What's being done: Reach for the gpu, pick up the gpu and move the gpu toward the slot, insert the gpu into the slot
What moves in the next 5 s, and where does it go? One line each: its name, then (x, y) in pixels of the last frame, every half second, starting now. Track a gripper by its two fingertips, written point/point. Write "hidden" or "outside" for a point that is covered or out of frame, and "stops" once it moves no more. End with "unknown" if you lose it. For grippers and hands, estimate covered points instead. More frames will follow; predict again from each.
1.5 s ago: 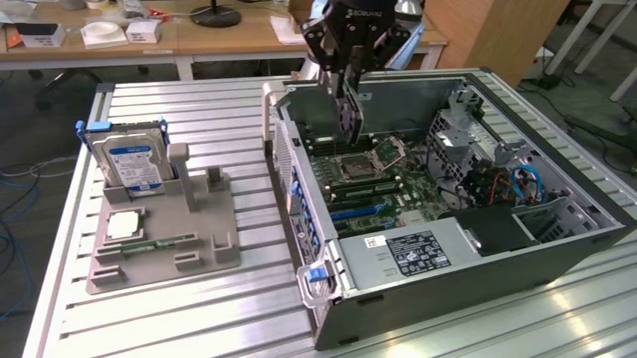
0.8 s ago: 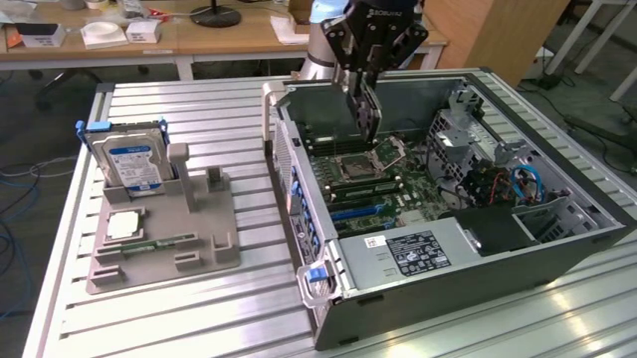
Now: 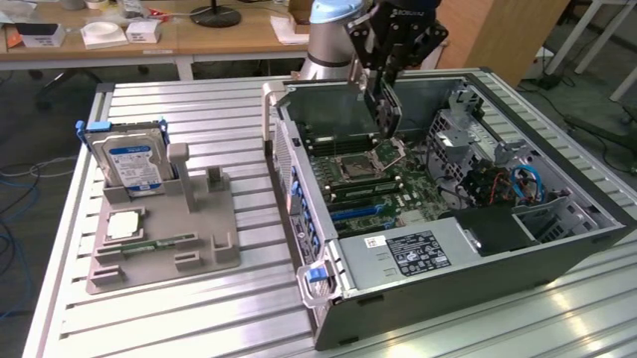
graphics card: (380, 99) (385, 99) (391, 98) (396, 97) (401, 96) (401, 96) (400, 96) (399, 95) (396, 95) stops
gripper: (383, 92)/(372, 93) (394, 91)/(384, 91) (405, 90)/(394, 90) (405, 89)/(395, 90) (406, 89)/(395, 90) (405, 89)/(395, 90) (405, 89)/(395, 90) stops

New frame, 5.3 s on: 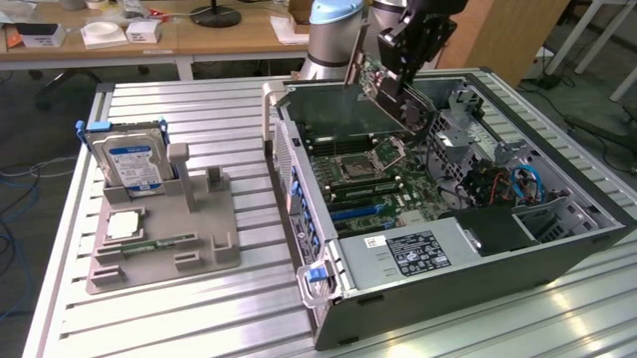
graphics card: (391, 94) (389, 94) (388, 95) (386, 95) (385, 96) (383, 96) (382, 98) (381, 101) (380, 104) (380, 107) (379, 112)
gripper: (399, 91)/(392, 94) (398, 91)/(392, 95) (397, 92)/(391, 96) (396, 93)/(391, 97) (395, 94)/(391, 98) (394, 94)/(391, 100) (393, 95)/(391, 101) (392, 97)/(390, 103) (391, 100)/(390, 107) (392, 105)/(391, 111) (390, 110)/(390, 116)

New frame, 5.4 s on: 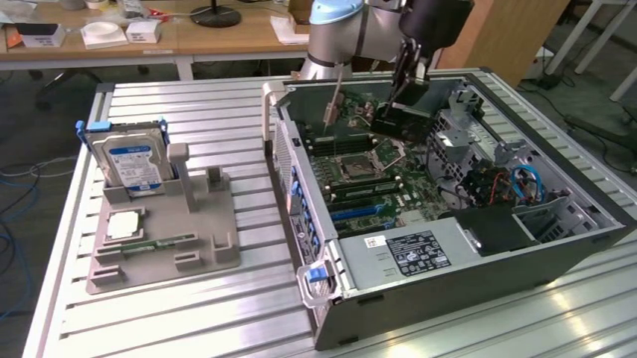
graphics card: (378, 116) (378, 120) (378, 124) (379, 126) (380, 129) (381, 131) (382, 133) (383, 139) (382, 146) (380, 152) (378, 159)
gripper: (390, 113)/(390, 120) (389, 117)/(390, 123) (388, 119)/(390, 126) (388, 121)/(391, 128) (391, 122)/(394, 129) (391, 124)/(395, 131) (392, 126)/(396, 133) (396, 133)/(400, 140) (392, 138)/(396, 145) (388, 144)/(392, 151) (390, 152)/(394, 160)

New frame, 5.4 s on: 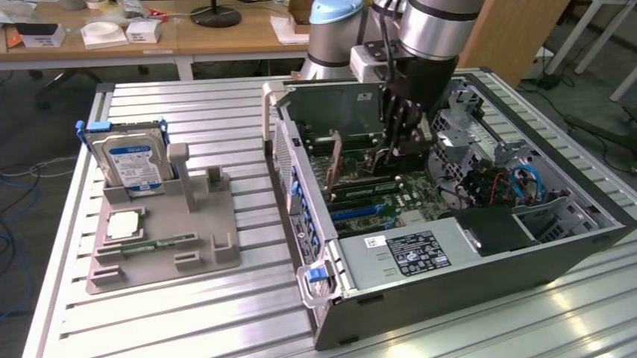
graphics card: (376, 164) (374, 169) (372, 174) (371, 177) (366, 182) (361, 187) (358, 191) (356, 195) stops
gripper: (386, 156)/(390, 164) (382, 161)/(386, 169) (382, 167)/(386, 175) (380, 171)/(384, 179) (372, 176)/(376, 184) (369, 181)/(373, 188) (368, 185)/(371, 192) (362, 189)/(365, 197) stops

